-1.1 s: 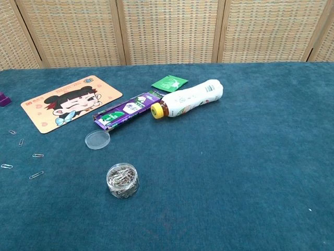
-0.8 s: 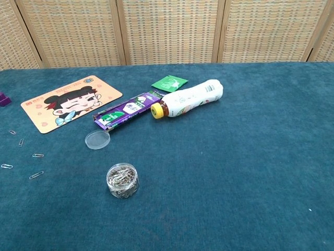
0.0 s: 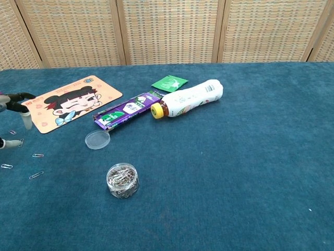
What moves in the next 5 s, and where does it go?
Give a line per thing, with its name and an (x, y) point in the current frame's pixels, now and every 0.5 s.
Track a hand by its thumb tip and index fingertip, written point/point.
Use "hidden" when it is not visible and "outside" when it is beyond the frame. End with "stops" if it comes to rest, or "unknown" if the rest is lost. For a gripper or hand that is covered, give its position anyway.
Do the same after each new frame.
silver paper clip: (38, 155) (38, 155) (38, 155) (38, 155) (39, 156) (37, 157) (36, 157) (39, 149) (75, 147) (107, 165) (116, 175)
five-fingered robot hand: (22, 143)/(29, 129) (34, 153)/(41, 144) (36, 157)/(42, 150) (38, 158)/(42, 153) (37, 158)/(41, 154) (37, 159)/(40, 156) (36, 158)/(37, 157) (40, 149)/(41, 148) (75, 148)/(77, 147) (107, 165)/(109, 164) (115, 176)/(116, 173)

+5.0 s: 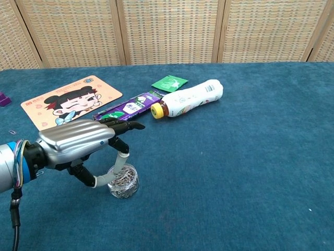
silver paper clip: hidden (7, 166) (7, 166) (7, 166) (7, 166) (8, 166) (9, 167) (15, 155) (49, 140) (97, 152) (115, 174)
five-fingered robot hand: (115, 176)/(116, 173) (98, 171)/(121, 143) (45, 170)/(53, 157) (22, 174)/(27, 162) (4, 172)/(6, 160) (5, 168)/(8, 163) (8, 168)/(10, 166) (14, 156)/(15, 155) (49, 141)/(50, 140) (94, 153)/(102, 144) (108, 173)/(132, 146)

